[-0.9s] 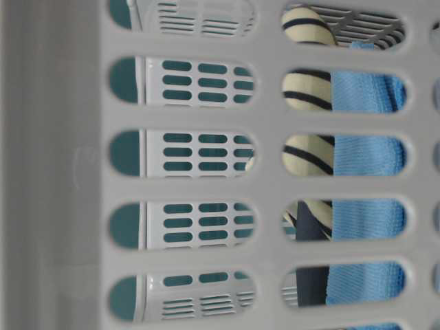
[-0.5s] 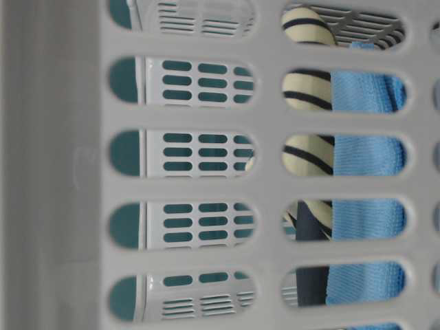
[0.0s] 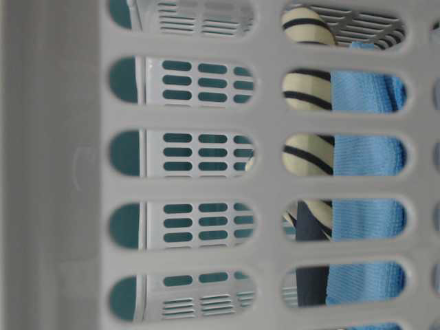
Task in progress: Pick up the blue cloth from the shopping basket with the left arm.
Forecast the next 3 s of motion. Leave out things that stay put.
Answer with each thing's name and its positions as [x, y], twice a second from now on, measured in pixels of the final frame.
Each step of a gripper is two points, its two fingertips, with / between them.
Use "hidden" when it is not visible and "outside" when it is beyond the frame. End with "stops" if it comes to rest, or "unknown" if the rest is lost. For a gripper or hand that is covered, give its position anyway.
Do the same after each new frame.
blue cloth: [368, 191] [368, 191] [370, 192] [369, 193] [323, 194] [224, 195] [124, 196]
black robot gripper: outside [205, 230]/[201, 210] [322, 208]/[300, 195] [397, 192]/[374, 187] [345, 195]/[337, 191] [241, 199]/[235, 194] [137, 204]/[133, 198]

